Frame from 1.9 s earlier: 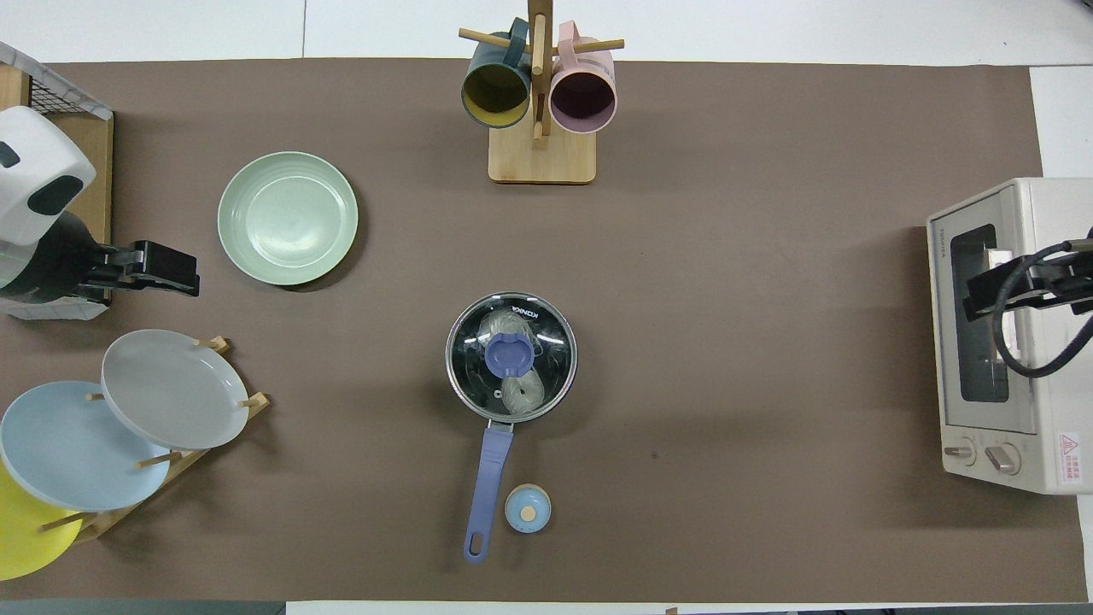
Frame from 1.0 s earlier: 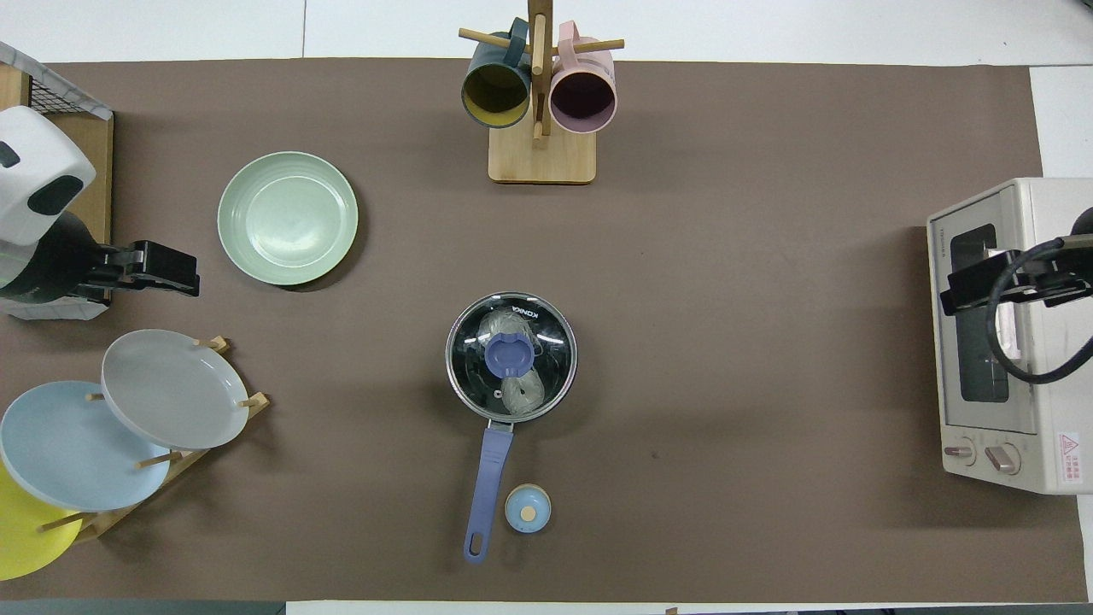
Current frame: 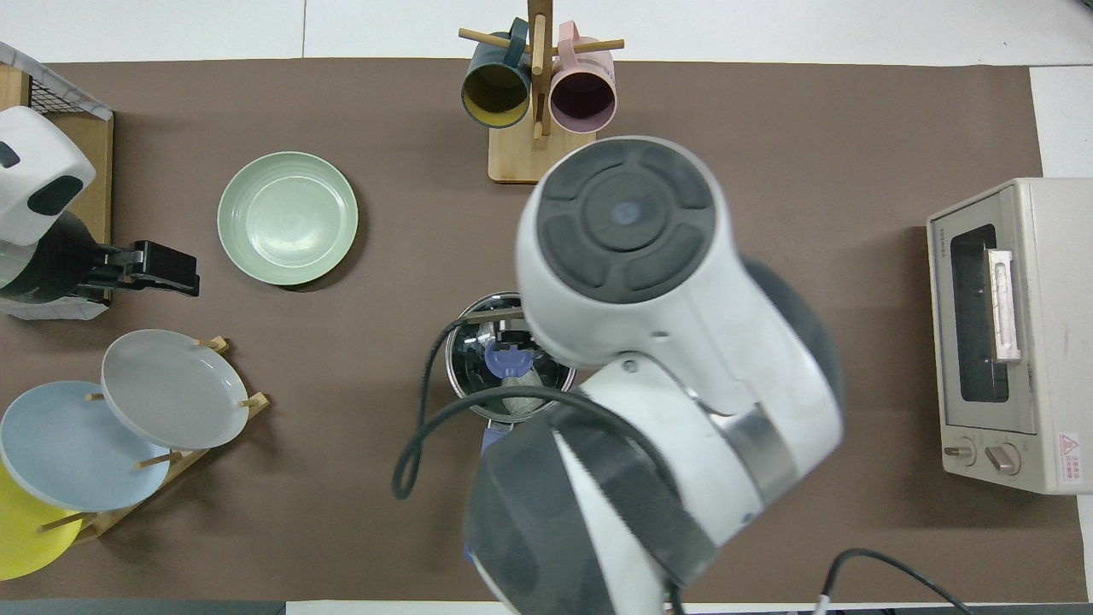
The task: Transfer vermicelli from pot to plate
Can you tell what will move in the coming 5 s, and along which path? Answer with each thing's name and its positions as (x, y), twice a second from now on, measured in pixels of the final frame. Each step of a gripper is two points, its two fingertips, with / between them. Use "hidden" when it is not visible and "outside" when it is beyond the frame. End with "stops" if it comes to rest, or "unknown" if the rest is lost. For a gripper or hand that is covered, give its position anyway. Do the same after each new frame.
glass lid with blue knob: (511, 355) (511, 355) hidden hidden hidden hidden hidden hidden (557, 325) (672, 277) (731, 278)
robot's left gripper: (187, 283)/(96, 287) (187, 283)/(96, 287) (187, 283)/(96, 287) (187, 283)/(96, 287) (187, 283)/(96, 287) (187, 283)/(96, 287) (187, 283)/(96, 287) (188, 283)/(97, 287) (188, 282)/(97, 287) (285, 289)/(197, 297) (520, 358)/(451, 368)
robot's right gripper: (623, 336)/(534, 340) (560, 331)/(480, 333) (540, 350)/(468, 353) (541, 353)/(472, 356) (541, 354)/(473, 357) (537, 354)/(478, 357) (533, 353)/(486, 354) (531, 345)/(482, 347) (589, 308)/(539, 313) (701, 261)/(653, 272) (760, 265)/(717, 278)

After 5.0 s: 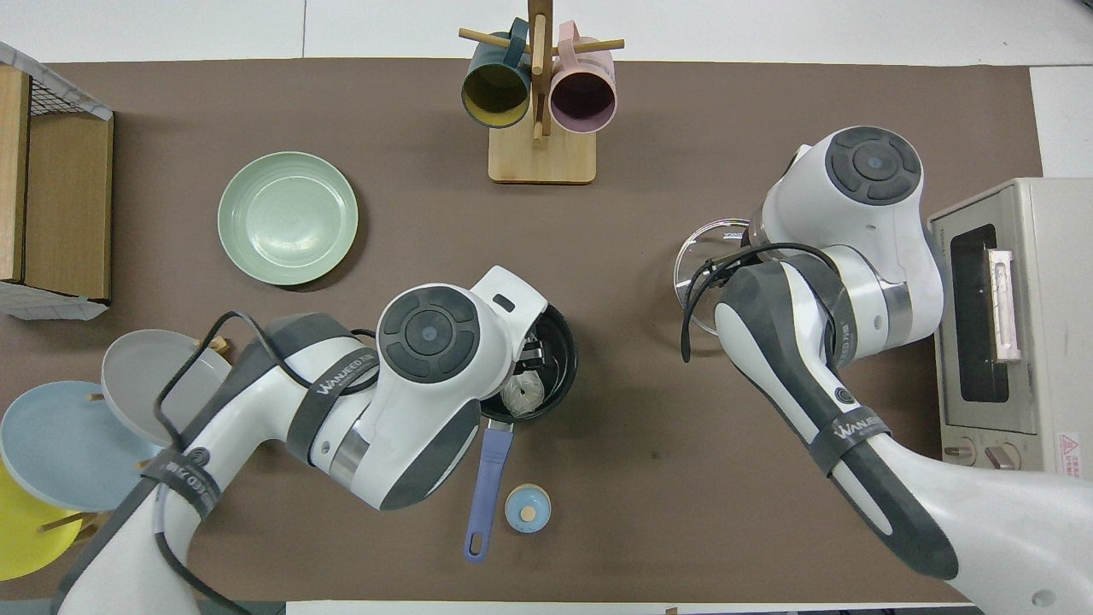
glass lid with blue knob: (734, 278) (752, 270) (758, 273) stops
white vermicelli bundle: (512, 360) (512, 360) (512, 360) (506, 351) (414, 299) (246, 211) (280, 201) (289, 201) stops
robot's left gripper: (523, 359)/(456, 369) (546, 370)/(484, 378) (535, 366)/(496, 369) (511, 346)/(495, 347) (398, 290)/(379, 292) (243, 207)/(227, 208) (277, 197)/(262, 198) (287, 202)/(273, 202) (282, 200)/(231, 200) (166, 222)/(75, 231) (161, 286)/(68, 295)
robot's right gripper: (762, 265)/(719, 279) (782, 257)/(741, 272) (783, 260)/(743, 274) (792, 262)/(745, 279) (832, 246)/(768, 268) (919, 287)/(838, 312) (983, 318)/(891, 335) (985, 304)/(895, 315) (995, 300)/(903, 311) (1014, 300)/(921, 308) (1022, 296)/(928, 304)

